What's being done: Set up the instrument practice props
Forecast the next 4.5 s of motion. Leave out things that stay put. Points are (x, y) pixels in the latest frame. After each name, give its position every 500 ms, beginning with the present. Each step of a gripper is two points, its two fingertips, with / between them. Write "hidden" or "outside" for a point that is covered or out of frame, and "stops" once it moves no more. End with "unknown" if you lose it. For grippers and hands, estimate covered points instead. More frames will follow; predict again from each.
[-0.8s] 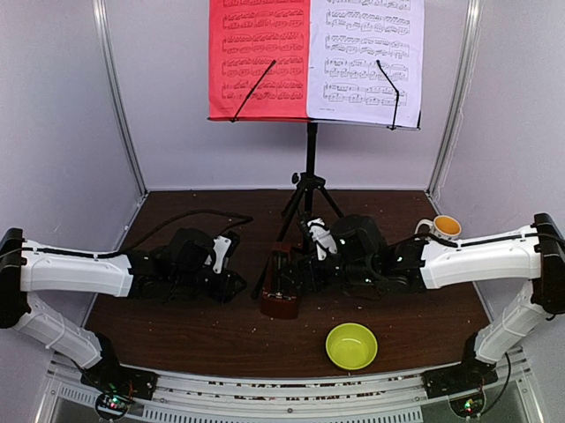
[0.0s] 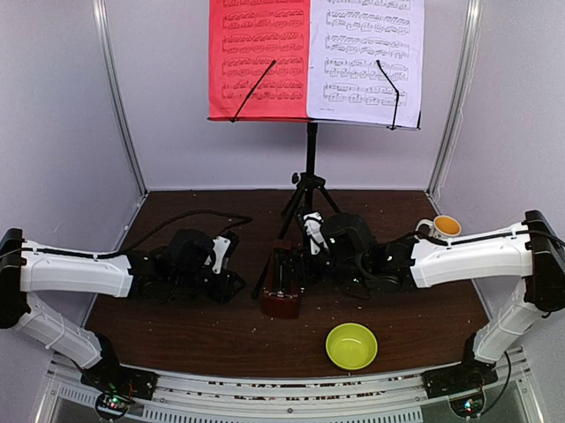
left gripper: (245, 285)/(244, 281) (245, 285)/(244, 281) (245, 285)/(244, 281) (245, 285)/(244, 281) (224, 268)/(223, 264) (204, 238)/(203, 235) (190, 206)/(189, 203) (198, 228)/(197, 225) (206, 258)/(205, 254) (210, 268)/(209, 263)
right gripper: (275, 264)/(277, 256) (284, 264)/(285, 257) (288, 270)/(289, 262) (292, 275)/(293, 266) (331, 264)/(331, 258) (363, 240)/(363, 236) (385, 211)/(387, 208) (386, 228)/(387, 224) (380, 254)/(382, 251) (376, 258)/(378, 254)

